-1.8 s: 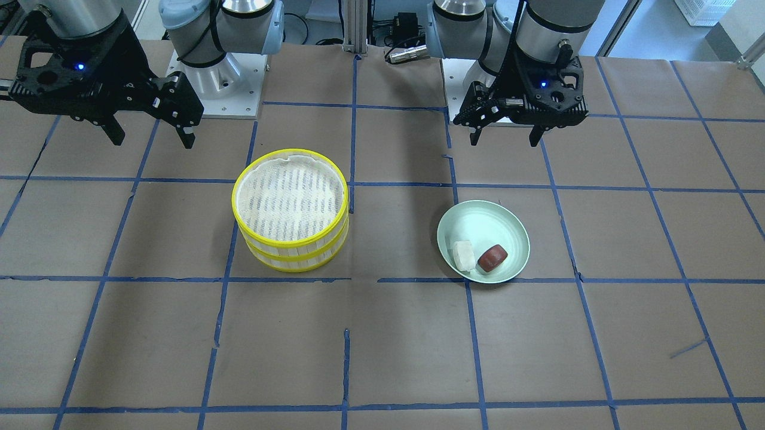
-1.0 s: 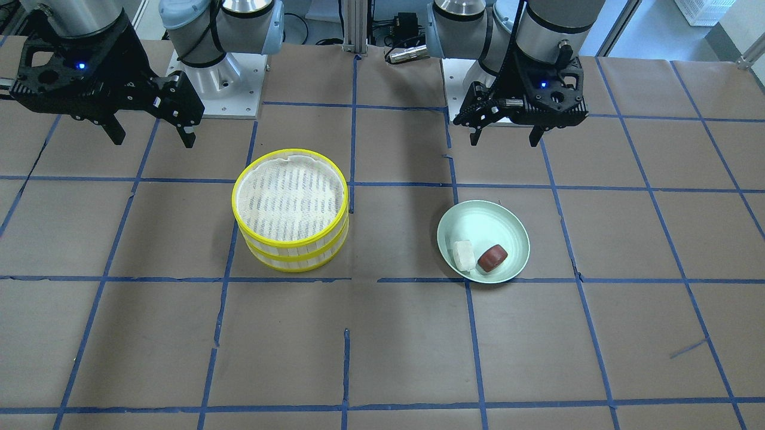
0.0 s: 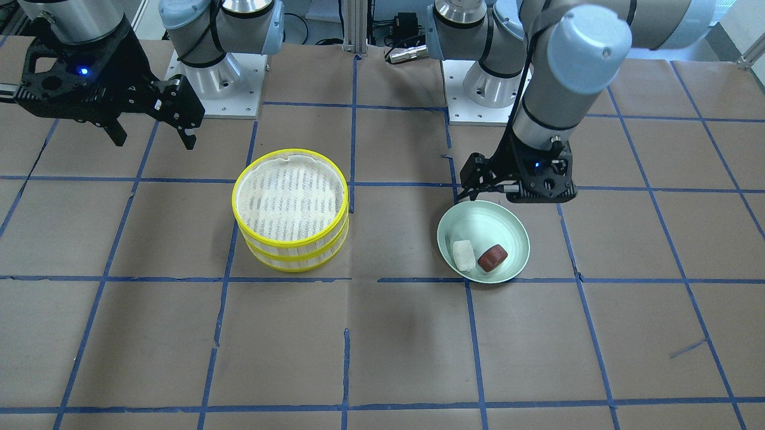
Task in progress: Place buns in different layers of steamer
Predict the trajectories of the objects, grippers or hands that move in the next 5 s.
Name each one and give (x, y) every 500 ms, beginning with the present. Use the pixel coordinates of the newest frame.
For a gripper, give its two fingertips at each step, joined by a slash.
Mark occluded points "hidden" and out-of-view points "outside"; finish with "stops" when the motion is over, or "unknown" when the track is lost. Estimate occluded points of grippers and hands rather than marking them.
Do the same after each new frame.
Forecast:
yellow-rimmed steamer layer: (290, 204) (290, 204) (290, 204) (290, 204) (290, 204) (290, 204) (288, 205) (271, 211) (254, 217) (203, 218) (164, 218)
white bun: (463, 254) (463, 254) (463, 254) (463, 254) hidden hidden hidden hidden (476, 241) (443, 238) (378, 232)
robot's left gripper: (521, 197)/(472, 197) (498, 230)/(454, 232) (485, 244)/(445, 246) (484, 251)/(445, 253) (474, 250)/(445, 253) (460, 252)/(458, 252) (471, 245)/(469, 246) (477, 237)/(475, 237) (476, 233)/(474, 234) (442, 228)/(440, 228) (371, 220)/(368, 220)
robot's right gripper: (190, 145)/(127, 142) (194, 141)/(131, 138) (207, 151)/(149, 147) (235, 192)/(185, 189) (255, 205)/(210, 205) (256, 205)/(219, 205) (242, 207)/(234, 207) (239, 206)/(234, 206) (208, 208)/(203, 208) (115, 207)/(110, 207) (94, 206)/(89, 205)

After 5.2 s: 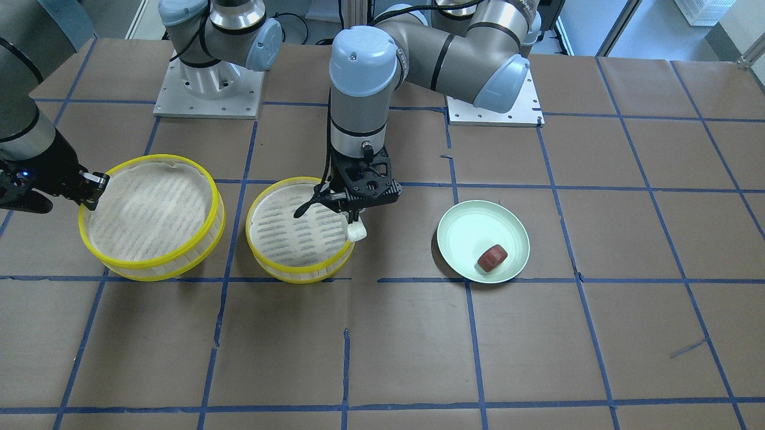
yellow-rimmed steamer layer: (152, 217) (153, 217) (154, 216) (154, 216) (204, 215) (257, 213) (302, 212) stops
white bun: (356, 231) (331, 234) (301, 233) (301, 233) hidden hidden hidden hidden hidden hidden hidden
robot's left gripper: (355, 221)/(353, 221) (320, 229)/(318, 229) (317, 222)/(295, 224) (377, 240)/(328, 235) (477, 244)/(427, 236) (514, 249)/(470, 244) (516, 268)/(474, 264) (511, 266)/(477, 266) (496, 264)/(491, 264) (500, 260)/(496, 260) (504, 244)/(502, 244)
robot's right gripper: (94, 205)/(89, 205) (96, 205)/(91, 204) (97, 205)/(92, 204) (97, 205)/(92, 204) (125, 208)/(120, 208) (219, 214)/(214, 214) (245, 208)/(240, 209) (244, 210)/(239, 210) (242, 214)/(238, 215) stops

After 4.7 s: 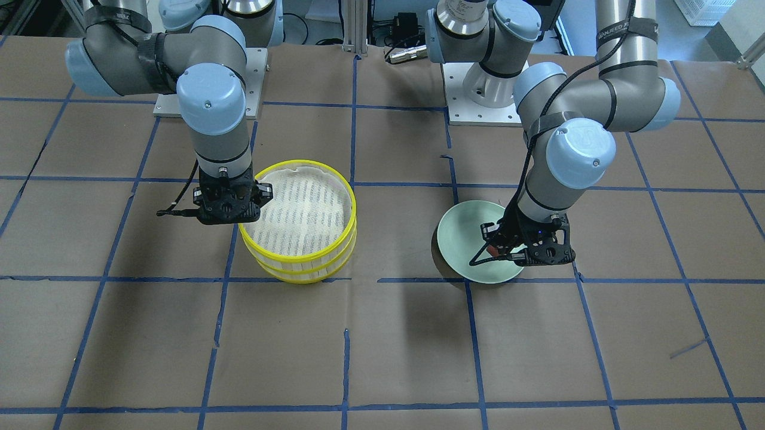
brown bun: (497, 248) (500, 242) (501, 236) (475, 232) (442, 225) (395, 215) (342, 207) (313, 211) (303, 212) (296, 212) (296, 210)
robot's left gripper: (503, 252)/(500, 252) (505, 240)/(503, 240) (507, 236)/(504, 236) (480, 231)/(477, 232) (446, 225)/(443, 225) (387, 212)/(384, 212) (345, 208)/(342, 208) (309, 210)/(307, 211) (302, 200)/(288, 202) (378, 226)/(330, 222) (532, 207)/(477, 203)
robot's right gripper: (242, 217)/(238, 218) (243, 215)/(239, 216) (244, 215)/(239, 215) (243, 214)/(236, 214) (245, 195)/(200, 198) (239, 155)/(180, 157) (218, 149)/(156, 148) (211, 149)/(149, 147) stops

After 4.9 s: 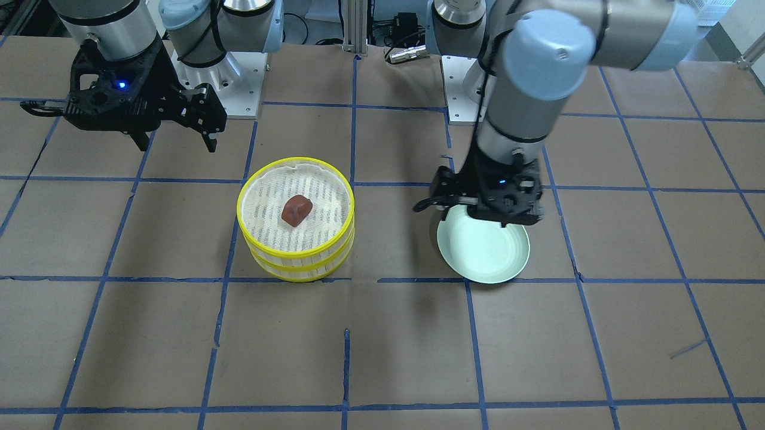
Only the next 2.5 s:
robot's left gripper: (496, 222)/(443, 216) (589, 146)/(534, 148) (583, 140)/(529, 141) (579, 139)/(524, 139) (571, 140)/(516, 138) (547, 143)/(492, 140)

